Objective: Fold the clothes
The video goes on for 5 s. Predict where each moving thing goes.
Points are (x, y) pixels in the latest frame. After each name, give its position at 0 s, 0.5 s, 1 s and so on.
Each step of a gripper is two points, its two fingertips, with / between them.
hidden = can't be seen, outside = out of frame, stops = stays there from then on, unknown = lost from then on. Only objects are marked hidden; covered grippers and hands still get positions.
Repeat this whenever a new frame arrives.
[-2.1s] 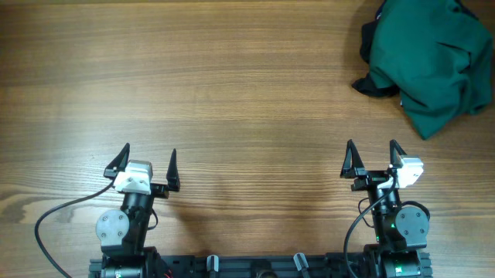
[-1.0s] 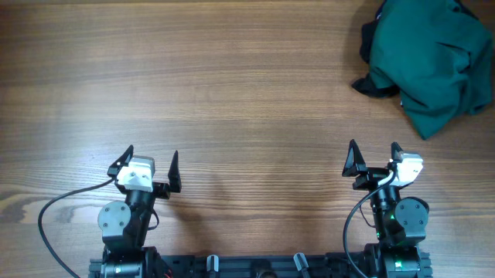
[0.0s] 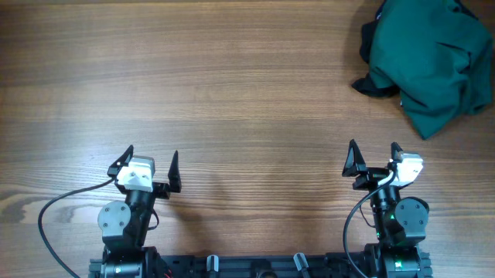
green garment: (430, 60) (430, 60) (430, 60) (430, 60) (430, 60) (424, 59) (360, 63) (212, 96) (231, 91) (245, 82) (247, 87)
robot's right gripper: (353, 141)/(391, 143) (353, 141)/(391, 143) (353, 141)/(391, 143) (365, 129)/(371, 146) (393, 31)/(431, 45) (390, 66)/(399, 68) (324, 19)/(324, 19) (178, 40)/(179, 40) (227, 20)/(229, 20) (295, 24)/(334, 20) (317, 55)/(317, 55)

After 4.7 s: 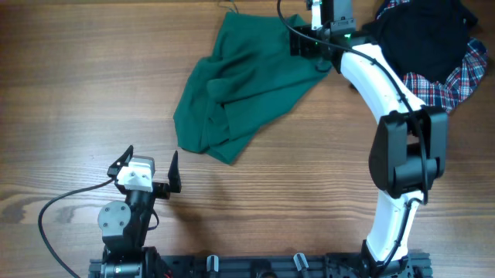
green garment: (245, 82) (249, 91) (254, 100) (258, 107) (258, 109) (257, 116) (255, 122) (254, 126) (254, 126) (260, 129) (264, 131)
robot's right gripper: (293, 38)/(327, 33) (325, 81)/(325, 81) (340, 112)/(340, 112) (289, 60)/(321, 56) (256, 123)/(273, 106) (257, 131)/(257, 131) (252, 181)/(252, 180) (282, 107)/(314, 104) (313, 112)/(315, 113) (352, 139)/(352, 139) (362, 120)/(399, 136)

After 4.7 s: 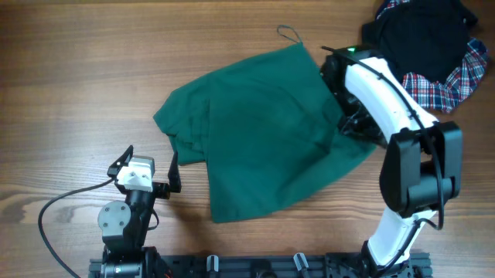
green garment: (264, 131) (265, 131) (265, 131) (266, 131) (266, 131) (264, 128) (244, 121) (237, 119) (237, 119) (239, 119) (246, 118)
robot's left gripper: (133, 147)/(174, 152) (133, 146)/(174, 151) (129, 127)/(170, 129) (165, 105)/(165, 105) (174, 114)/(174, 114) (167, 80)/(167, 80) (150, 54)/(150, 54) (188, 89)/(188, 89) (204, 167)/(204, 167) (204, 163)/(204, 163) (205, 163)/(205, 163)
robot's right gripper: (367, 142)/(388, 148) (347, 95)/(348, 95) (331, 100)/(331, 100) (331, 100)/(331, 100) (331, 100)/(331, 100) (331, 100)/(331, 100) (329, 84)/(330, 84) (283, 42)/(283, 42) (281, 20)/(281, 20) (278, 57)/(279, 57) (324, 64)/(324, 64)

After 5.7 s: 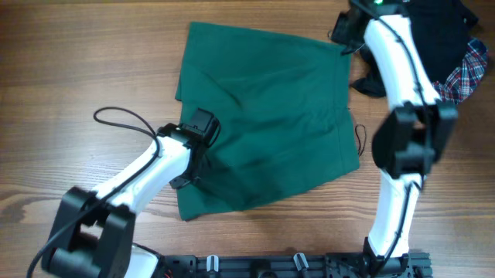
green garment: (262, 118) (262, 118) (262, 118) (261, 118) (261, 109) (261, 95) stops
robot's left gripper: (186, 179)/(186, 178) (153, 163)/(177, 144) (173, 206)/(195, 188) (190, 203)/(195, 199) (190, 174)/(190, 174) (183, 93)/(183, 93) (177, 95)/(187, 85) (179, 81)/(179, 81) (203, 112)/(203, 112) (165, 21)/(165, 21) (172, 29)/(196, 18)
robot's right gripper: (350, 39)/(350, 39) (354, 120)/(380, 127) (349, 147)/(373, 158) (341, 154)/(358, 163) (345, 143)/(345, 144) (355, 98)/(355, 98) (349, 89)/(360, 103) (339, 90)/(339, 90) (345, 116)/(346, 116) (350, 40)/(350, 40) (337, 39)/(356, 48)

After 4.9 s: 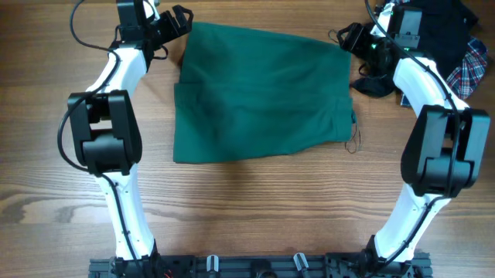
green garment: (261, 94) (261, 95) (261, 95) (261, 97) (260, 103) (260, 110) (260, 116) (260, 119) stops
robot's left gripper: (168, 26)/(192, 14) (192, 32)/(210, 25) (200, 39)/(200, 39) (200, 40)/(200, 40) (188, 30)/(188, 30) (180, 89)/(180, 89) (175, 114)/(175, 114) (177, 138)/(177, 138) (177, 135)/(177, 135) (165, 139)/(182, 136) (199, 84)/(199, 84)
robot's right gripper: (339, 35)/(358, 45) (336, 40)/(355, 50) (336, 45)/(352, 53) (336, 48)/(351, 56) (340, 51)/(341, 51) (347, 89)/(347, 89) (351, 115)/(351, 115) (355, 119)/(356, 119) (349, 124)/(350, 124) (348, 138)/(383, 145) (326, 87)/(326, 87)

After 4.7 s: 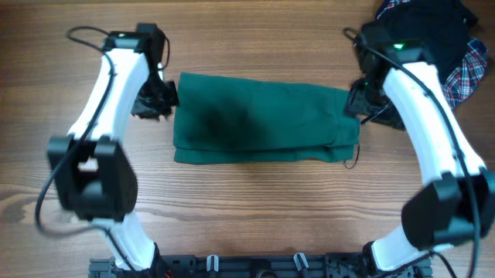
green garment: (261, 121) (261, 121) (261, 121) (261, 121) (261, 121) (256, 121) (249, 120) (283, 116) (260, 117) (250, 120) (247, 121)
robot's left gripper: (161, 121)/(166, 120) (232, 111)/(232, 111) (226, 135)/(226, 135) (226, 135)/(226, 135) (214, 110)/(214, 110) (221, 106)/(221, 106) (221, 107)/(221, 107) (179, 90)/(179, 90) (168, 103)/(168, 103) (167, 108)/(168, 108) (167, 111)/(168, 111)
robot's right gripper: (357, 116)/(392, 125) (319, 124)/(320, 124) (327, 117)/(328, 117) (337, 149)/(337, 149) (369, 124)/(370, 125) (332, 129)/(357, 146) (319, 124)/(320, 125) (372, 86)/(373, 87) (252, 108)/(253, 108) (205, 114)/(230, 96) (227, 115)/(228, 115)

